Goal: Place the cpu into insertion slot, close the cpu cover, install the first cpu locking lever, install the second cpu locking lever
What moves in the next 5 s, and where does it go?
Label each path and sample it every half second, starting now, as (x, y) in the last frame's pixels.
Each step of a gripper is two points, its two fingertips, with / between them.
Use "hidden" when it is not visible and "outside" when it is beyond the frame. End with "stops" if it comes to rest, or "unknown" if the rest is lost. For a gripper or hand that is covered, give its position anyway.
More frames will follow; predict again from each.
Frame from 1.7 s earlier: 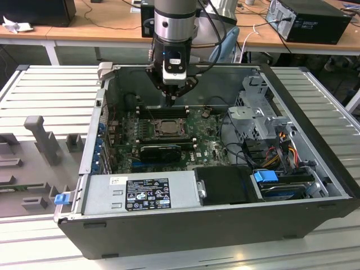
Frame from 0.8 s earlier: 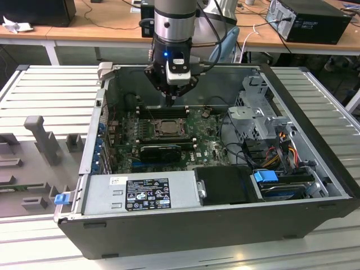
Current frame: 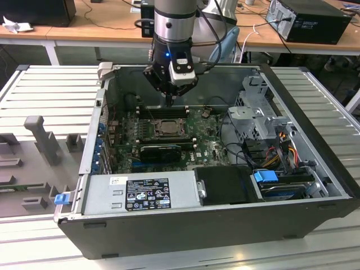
gripper: (169, 106)/(169, 106) (169, 106)/(169, 106) (169, 106)/(169, 106) (169, 106)/(169, 106) (169, 106)/(169, 106) (169, 106)/(169, 106) (169, 106)/(168, 106) (167, 106)/(167, 106) (163, 106)/(163, 106) (159, 107)/(159, 107) (156, 107)/(156, 107)

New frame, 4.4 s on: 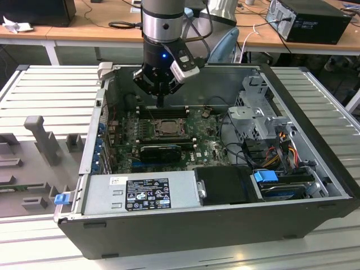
gripper: (160, 106)/(160, 107) (156, 107)/(156, 107) (154, 107)/(154, 107) (153, 107)/(153, 107) (153, 107)/(153, 107) (152, 107)/(152, 107) (152, 107)/(152, 107) (150, 108)/(149, 108) (147, 108)/(147, 108) (147, 110)/(147, 110) (147, 111)/(147, 111)

